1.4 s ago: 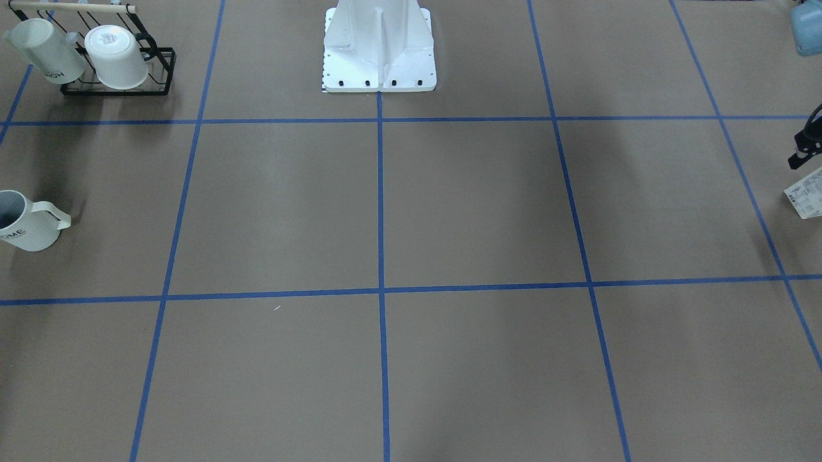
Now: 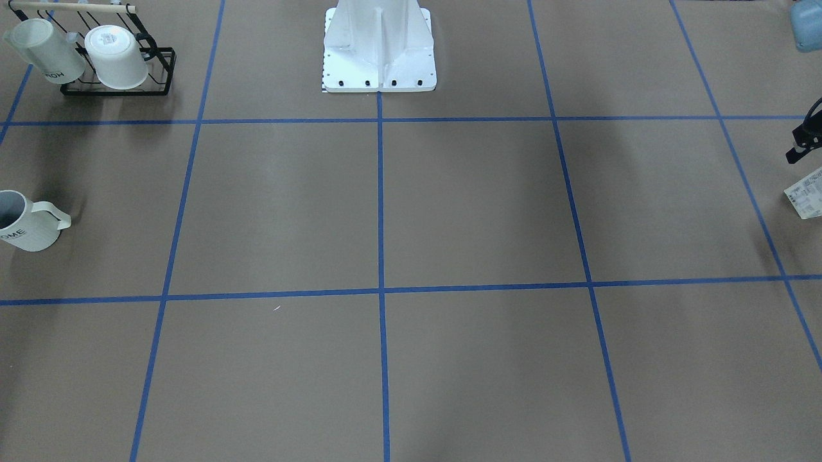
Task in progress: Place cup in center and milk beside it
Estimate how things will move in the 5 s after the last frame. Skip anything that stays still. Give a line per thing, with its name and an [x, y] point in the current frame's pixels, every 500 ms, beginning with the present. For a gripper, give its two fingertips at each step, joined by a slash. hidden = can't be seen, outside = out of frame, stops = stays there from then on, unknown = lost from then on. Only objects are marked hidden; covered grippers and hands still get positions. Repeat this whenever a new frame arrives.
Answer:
white mug: [27, 221] [27, 221] [27, 221] [27, 221] [27, 221] [27, 222] [78, 226] [187, 236] [312, 263] [366, 271] [388, 268]
robot's right gripper: outside outside outside outside [0, 219]/outside [3, 229]/outside [4, 227]/[2, 227] [146, 239]/[143, 240] [300, 266]/[298, 267] [354, 284]/[351, 285] [366, 277]/[363, 278]

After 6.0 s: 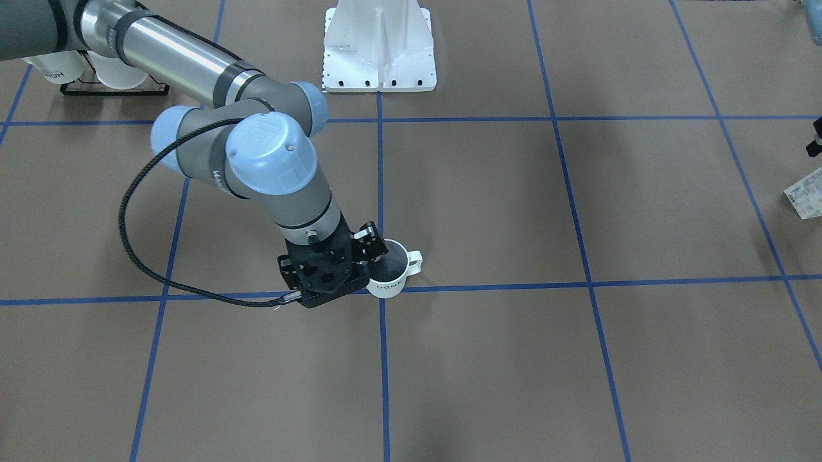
blue and white milk carton: [814, 191] [814, 191] [814, 191] [814, 191] [814, 191] [814, 191] [814, 191] [814, 191] [814, 191] [759, 197] [678, 206]
robot's left gripper: outside/[806, 150] outside outside outside outside outside outside outside outside outside [712, 187]/[682, 187]
robot's right gripper: [371, 267]/[322, 287] [293, 265]/[240, 283] [267, 259]/[215, 276] [262, 258]/[210, 274] [262, 257]/[210, 274] [262, 256]/[210, 273] [260, 256]/[208, 272] [262, 255]/[211, 271] [266, 254]/[214, 270] [243, 249]/[191, 264] [141, 236]/[86, 245]

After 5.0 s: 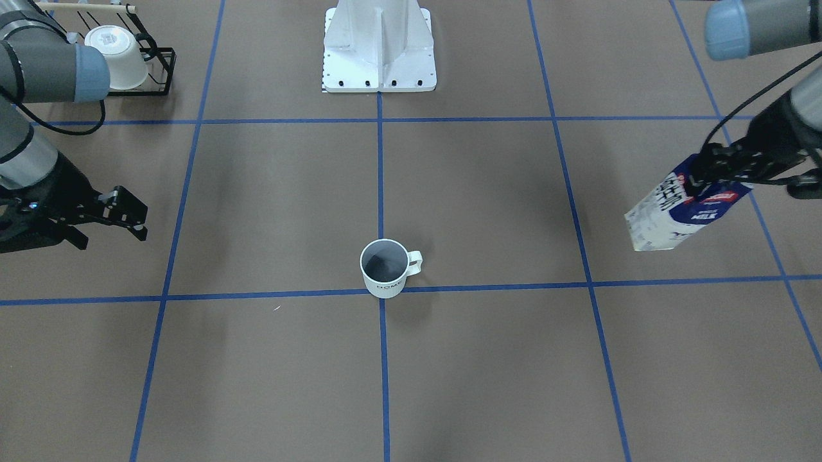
blue and white milk carton: [682, 205] [563, 225] [481, 242] [471, 253] [460, 264] stops
robot's left gripper: [718, 186]/[688, 186] [559, 205]/[529, 207] [493, 222]/[463, 225] [477, 243]/[447, 245] [476, 251]/[446, 253] [483, 251]/[439, 253] [522, 234]/[468, 235] [685, 207]/[631, 202] [815, 184]/[758, 175] outside/[771, 161] [815, 167]/[764, 158]
robot's right gripper: [144, 237]/[89, 246] [78, 225]/[23, 228] [55, 221]/outside [53, 218]/outside [53, 217]/outside [54, 216]/outside [54, 216]/outside [45, 217]/outside outside outside outside

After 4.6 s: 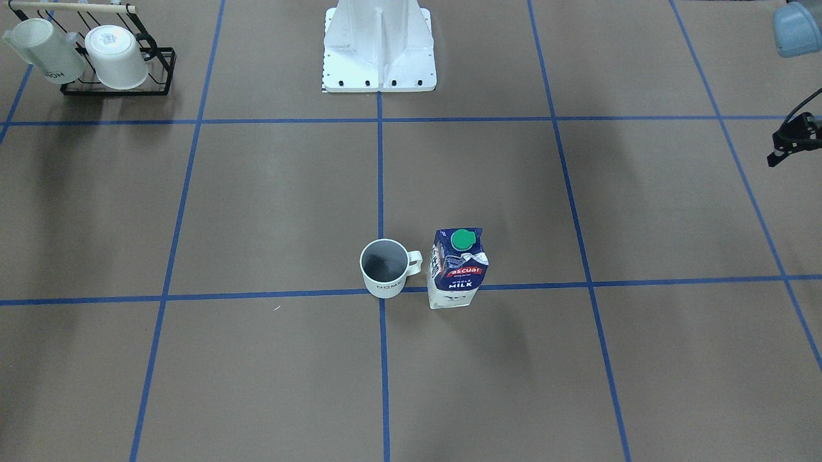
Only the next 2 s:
robot's left gripper: [821, 169]/[769, 160] [815, 167]/[765, 158] outside/[776, 158] outside/[786, 162] outside/[788, 162]

